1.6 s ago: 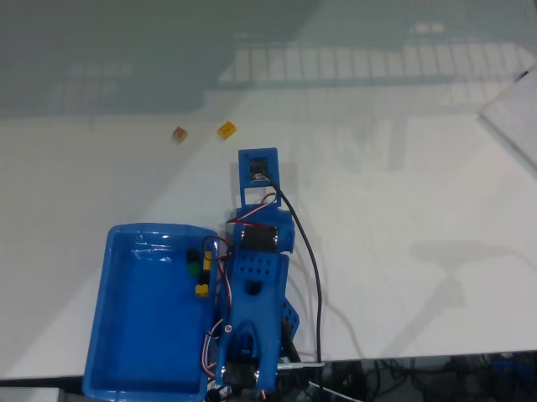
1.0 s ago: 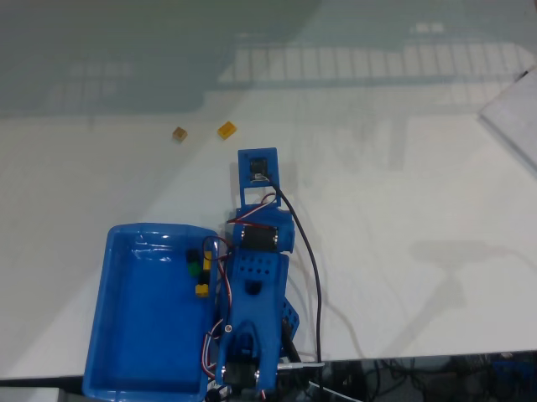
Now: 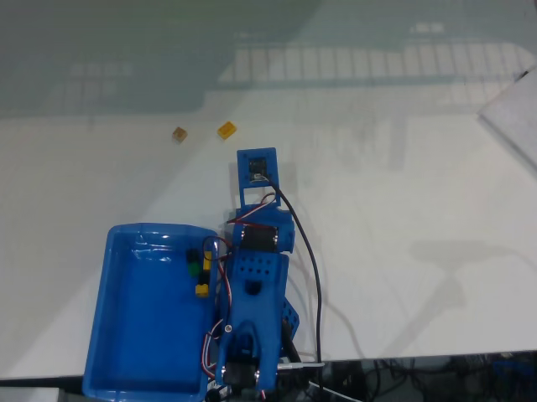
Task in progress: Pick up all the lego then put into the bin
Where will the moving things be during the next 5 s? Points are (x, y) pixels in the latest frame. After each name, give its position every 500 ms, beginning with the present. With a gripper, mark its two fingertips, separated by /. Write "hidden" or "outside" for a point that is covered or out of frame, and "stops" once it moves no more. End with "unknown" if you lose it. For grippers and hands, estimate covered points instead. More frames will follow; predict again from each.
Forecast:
gripper: (272, 220)/(272, 220) (269, 205)/(266, 205) (226, 130)/(204, 128) (195, 125)/(175, 120) (189, 129)/(170, 125) (188, 129)/(170, 124) (188, 130)/(174, 127) (188, 131)/(182, 130) (182, 113)/(177, 112) (135, 169)/(128, 170) (137, 277)/(132, 282)

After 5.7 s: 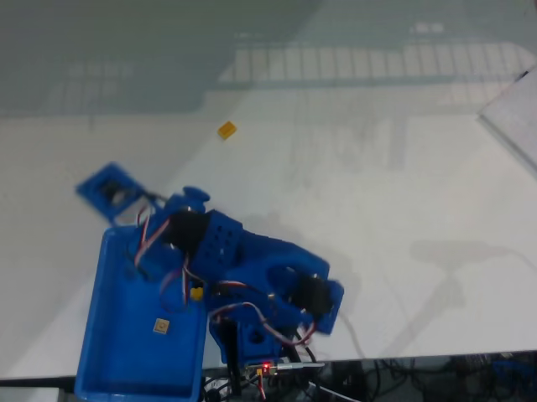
yellow lego brick: (227, 130) hidden hidden hidden hidden hidden hidden hidden hidden hidden (148, 314)
gripper: (149, 255)/(130, 271) (213, 135)/(189, 131) (232, 127)/(211, 114) (232, 126)/(211, 113) (235, 132)/(214, 120) (235, 133)/(216, 122) (235, 132)/(229, 129) (232, 118)/(227, 115) (144, 122)/(137, 120) (119, 258)/(113, 264) (135, 277)/(129, 284)

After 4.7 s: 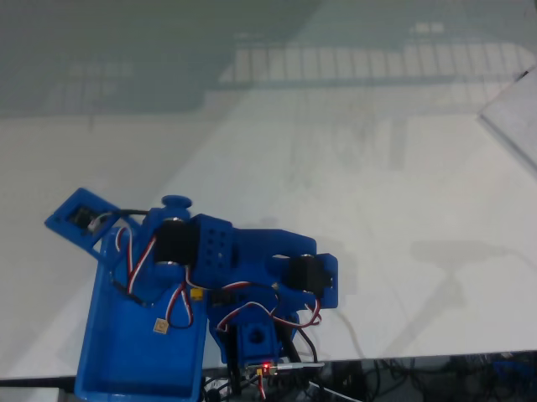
yellow lego brick: hidden (148, 314) (134, 312) stops
gripper: (134, 275)/(129, 281) (135, 278)/(120, 294) (126, 251)/(102, 271) (204, 134)/(204, 134) (241, 155)/(241, 155) (249, 194)/(249, 194) (252, 219)/(252, 219) stops

